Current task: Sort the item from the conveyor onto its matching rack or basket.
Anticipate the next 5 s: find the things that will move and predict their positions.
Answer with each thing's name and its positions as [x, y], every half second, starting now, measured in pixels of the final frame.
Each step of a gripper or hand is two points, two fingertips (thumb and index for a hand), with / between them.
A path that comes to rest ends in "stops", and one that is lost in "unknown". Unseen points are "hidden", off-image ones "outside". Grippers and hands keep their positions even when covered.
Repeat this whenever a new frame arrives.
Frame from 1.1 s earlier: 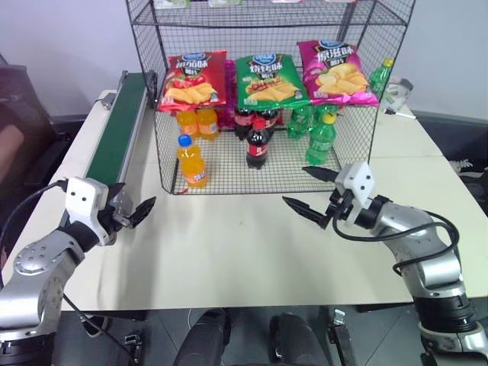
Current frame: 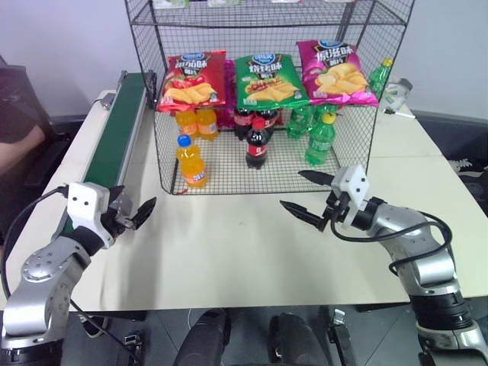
orange soda bottle with blue cap: [191, 162] [191, 162] [187, 165] [173, 156] [152, 122] [130, 88] [117, 83] [111, 98] [104, 116] [94, 136] [83, 161]
left gripper: [125, 185]/[156, 197] [99, 183]/[135, 189] [68, 184]/[107, 185] [47, 186]/[90, 184] [49, 183]/[91, 181] [51, 180]/[93, 177] [55, 179]/[97, 175] [52, 180]/[96, 177] [48, 180]/[93, 177] [45, 176]/[90, 172] [45, 176]/[90, 170]
right gripper: [298, 172]/[280, 201] [294, 167]/[275, 196] [289, 166]/[271, 194] [287, 164]/[268, 191] [289, 159]/[267, 183] [291, 154]/[266, 175] [283, 161]/[260, 185] [268, 176]/[250, 205] [258, 185]/[242, 216] [249, 194]/[233, 224] [249, 194]/[233, 225]
human hand: outside outside [168, 132]/[181, 139] [157, 133]/[171, 135] [131, 95]/[151, 94] [105, 57]/[131, 53] [79, 44]/[103, 40] outside outside outside outside

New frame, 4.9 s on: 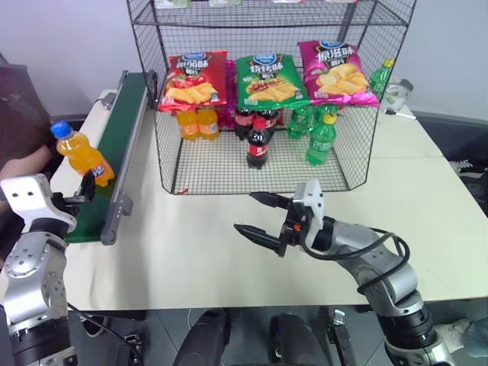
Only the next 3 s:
orange soda bottle with blue cap: [85, 156] [75, 181] [98, 159] [167, 161] [190, 162] [195, 162] [200, 162]
left gripper: [44, 176]/[91, 171] [49, 174]/[86, 169] [76, 149]/[114, 145] [152, 150]/[180, 150] [175, 147]/[200, 149] [176, 142]/[203, 147] [177, 138]/[206, 145]
right gripper: [249, 194]/[233, 225] [249, 194]/[233, 224] [249, 194]/[233, 223] [253, 190]/[235, 218] [256, 187]/[236, 214] stops

